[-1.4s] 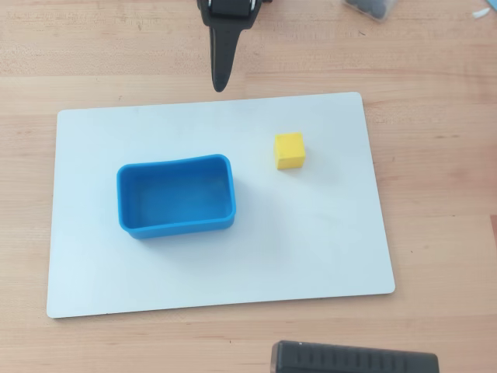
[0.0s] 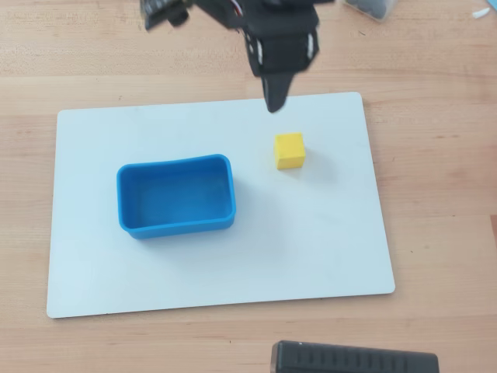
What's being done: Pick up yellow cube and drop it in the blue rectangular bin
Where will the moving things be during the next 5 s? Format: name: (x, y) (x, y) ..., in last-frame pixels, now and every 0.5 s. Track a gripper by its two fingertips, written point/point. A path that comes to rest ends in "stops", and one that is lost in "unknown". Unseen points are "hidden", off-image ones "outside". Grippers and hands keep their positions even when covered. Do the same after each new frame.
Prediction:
yellow cube: (290, 151) (290, 151) (290, 151) (290, 151) (289, 150) (289, 149) (279, 154) (235, 165) (184, 182) (168, 194) (166, 199)
gripper: (274, 110)/(274, 110) (288, 139)/(288, 139) (295, 131)/(298, 162) (292, 130)/(294, 165) (285, 131)/(287, 165) (285, 135)/(287, 162) (283, 142)/(283, 157) (235, 162)/(233, 177) (177, 184)/(172, 199) (168, 191)/(162, 206) (162, 189)/(153, 209)

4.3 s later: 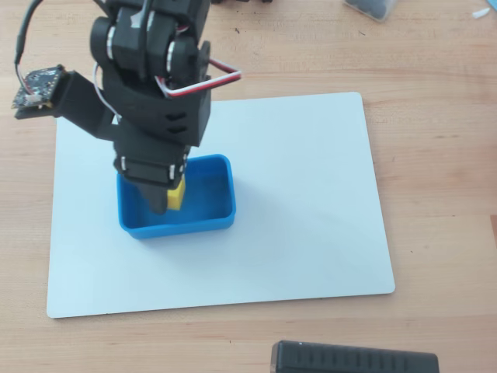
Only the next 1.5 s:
yellow cube: (169, 192) (167, 197) (165, 202) (162, 207)
gripper: (170, 190)/(165, 204) (163, 191)/(155, 209) (206, 178)/(201, 200) (263, 123)/(263, 123)

